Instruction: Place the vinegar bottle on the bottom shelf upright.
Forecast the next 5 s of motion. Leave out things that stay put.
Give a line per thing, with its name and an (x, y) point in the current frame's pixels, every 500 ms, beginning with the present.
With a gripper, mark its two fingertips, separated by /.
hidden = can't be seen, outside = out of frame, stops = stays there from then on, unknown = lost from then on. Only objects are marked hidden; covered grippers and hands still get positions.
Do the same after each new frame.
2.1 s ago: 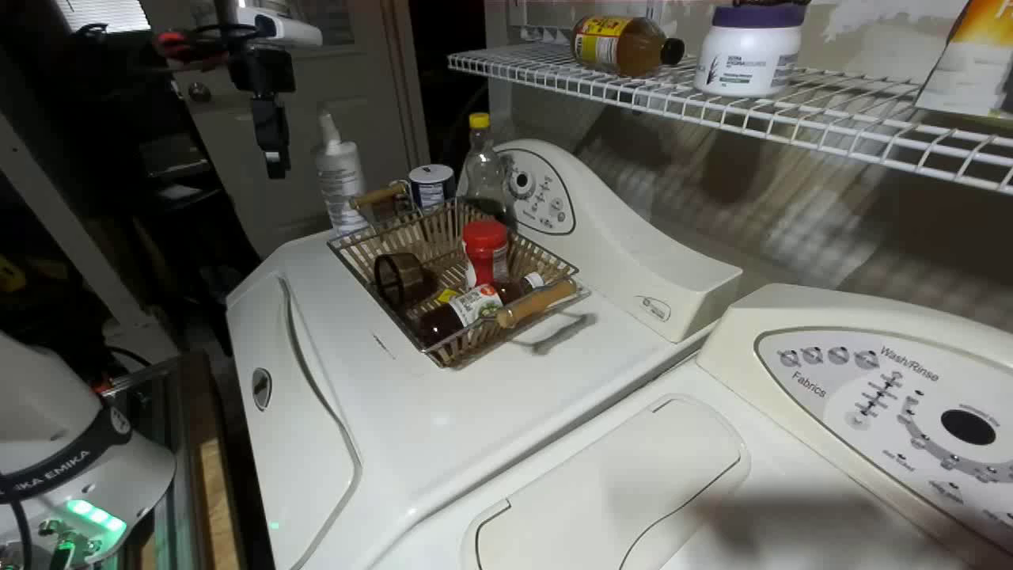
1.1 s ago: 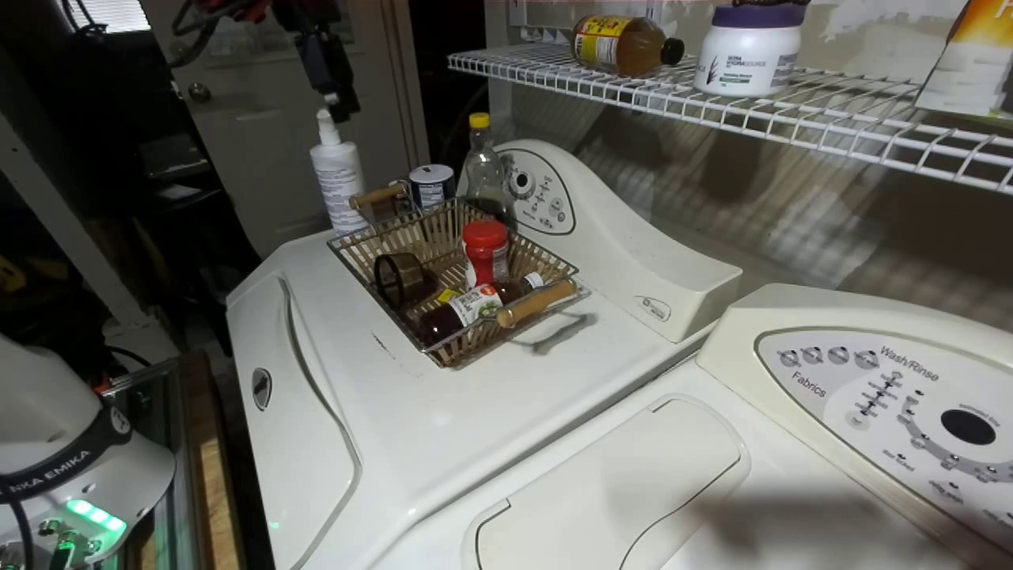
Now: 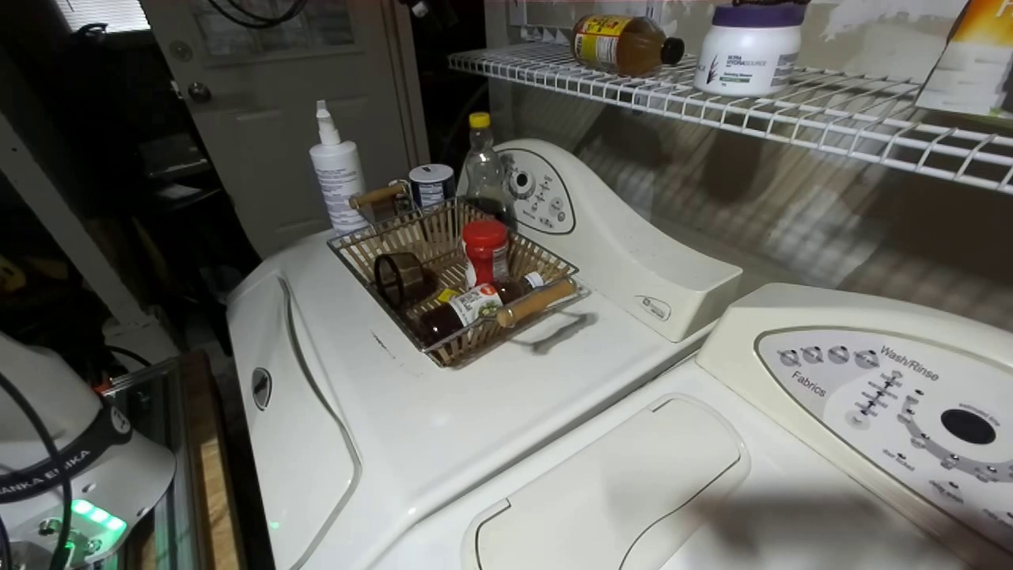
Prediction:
gripper: (437, 30)/(453, 23) (470, 9)/outside outside (551, 10)/outside (576, 8)/outside (621, 22)/outside (634, 50)/(684, 7) (633, 69)/(683, 28) (626, 78)/(675, 41) (629, 76)/(672, 43) (628, 77)/(666, 49)

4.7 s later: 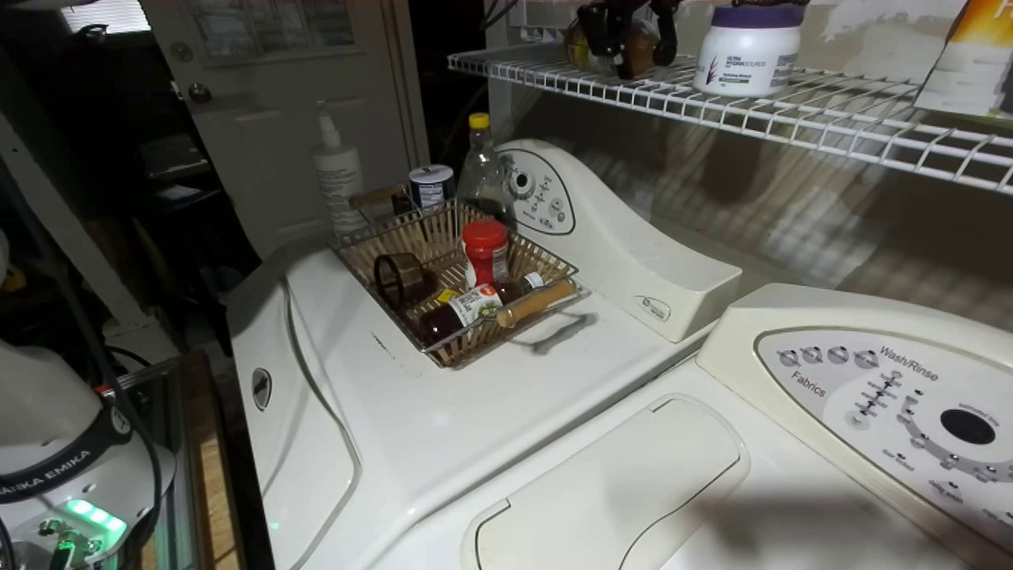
vinegar bottle with yellow label: (616, 46) (611, 44) (606, 42) (602, 39) (604, 28) (608, 23) (635, 40) stops
gripper: (629, 76)/(670, 45) (632, 77)/(663, 54) (636, 76)/(660, 58) (628, 62)/(651, 45) (632, 20)/outside outside outside outside outside (622, 22)/outside (628, 52)/(669, 15)

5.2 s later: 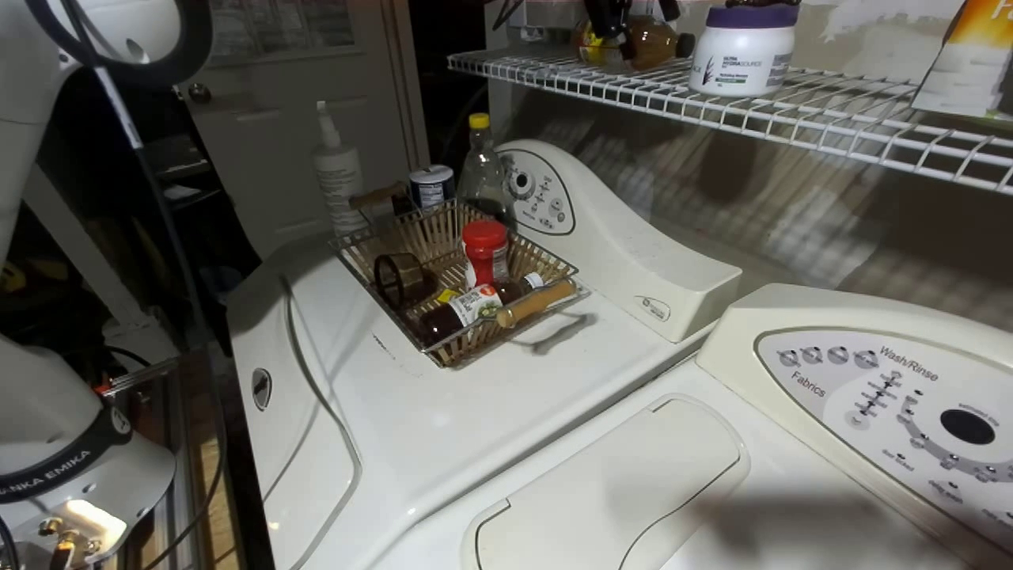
vinegar bottle with yellow label: (628, 41) (628, 41) (628, 41) (628, 41) (628, 41) (629, 41) (631, 32) (634, 24) (636, 17) stops
gripper: (633, 53)/(672, 16) (650, 56)/(688, 15) (677, 58)/(698, 32) (685, 53)/(698, 37) (678, 57)/(703, 27) (684, 53)/(698, 38) (691, 19)/(702, 2) outside outside outside outside

